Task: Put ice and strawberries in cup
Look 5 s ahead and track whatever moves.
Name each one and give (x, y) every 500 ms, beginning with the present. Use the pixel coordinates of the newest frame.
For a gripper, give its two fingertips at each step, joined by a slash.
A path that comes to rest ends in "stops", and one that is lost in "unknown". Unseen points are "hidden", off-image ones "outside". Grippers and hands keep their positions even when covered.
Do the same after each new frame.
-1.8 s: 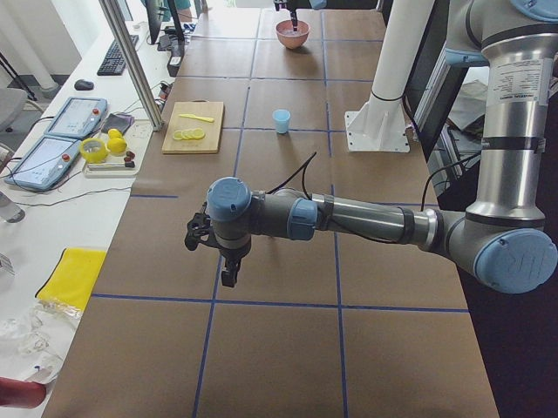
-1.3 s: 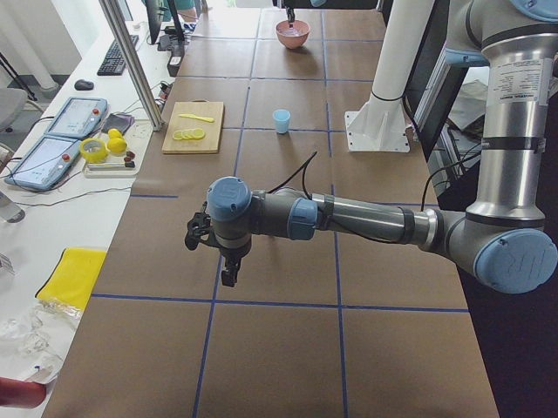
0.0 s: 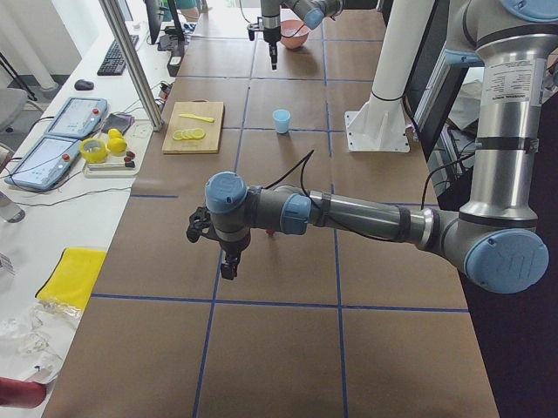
left gripper: (228, 279)/(234, 259) (228, 276)/(235, 257) (229, 274)/(236, 255) (229, 273)/(236, 254) (232, 269)/(239, 251) (240, 258)/(245, 240) (248, 246)/(252, 230) (256, 237)/(259, 222) (264, 237)/(267, 222) (270, 237)/(272, 222) (271, 241)/(273, 225)
right gripper: (274, 70)/(274, 67) (276, 88)/(277, 85) (279, 105)/(280, 103) (281, 111)/(282, 108) (280, 108)/(280, 104) (274, 94)/(274, 90) (267, 81)/(268, 76) (262, 69)/(263, 63) (261, 62)/(262, 56) (261, 56)/(262, 51) (261, 56)/(262, 51)

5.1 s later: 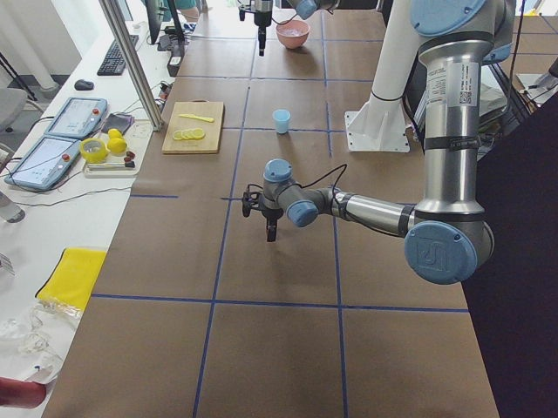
left gripper: (271, 241)/(273, 226) (270, 240)/(273, 225) (270, 239)/(272, 224) (270, 237)/(272, 225) (271, 235)/(272, 228) (270, 218)/(270, 214) (266, 180)/(267, 177) (267, 140)/(267, 137) (272, 131)/(272, 128) (277, 122)/(277, 119) (281, 114)/(281, 111)
right gripper: (261, 56)/(262, 51) (261, 55)/(262, 51) (261, 55)/(262, 51) (261, 55)/(262, 50) (261, 55)/(262, 50) (261, 53)/(261, 49) (260, 44)/(260, 40) (259, 30)/(260, 26) (261, 24)/(262, 20) (263, 17)/(264, 14) (265, 12)/(265, 9)

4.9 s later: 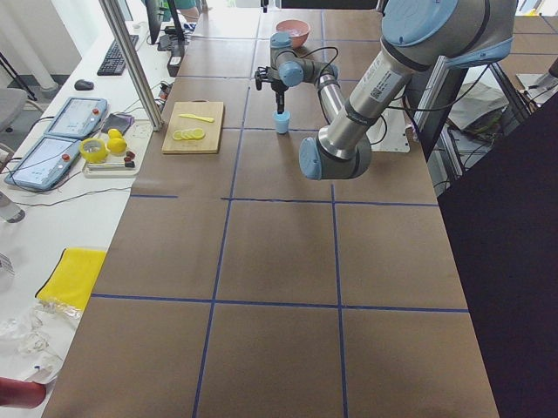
left gripper: (281, 114)/(281, 111) (280, 115)/(280, 111) (275, 119)/(275, 113) (263, 130)/(264, 122) (236, 156)/(243, 146) (225, 198)/(235, 184) (222, 246)/(234, 228) (227, 296)/(239, 275) (233, 307)/(241, 285) (238, 315)/(243, 292) (241, 317)/(245, 294)

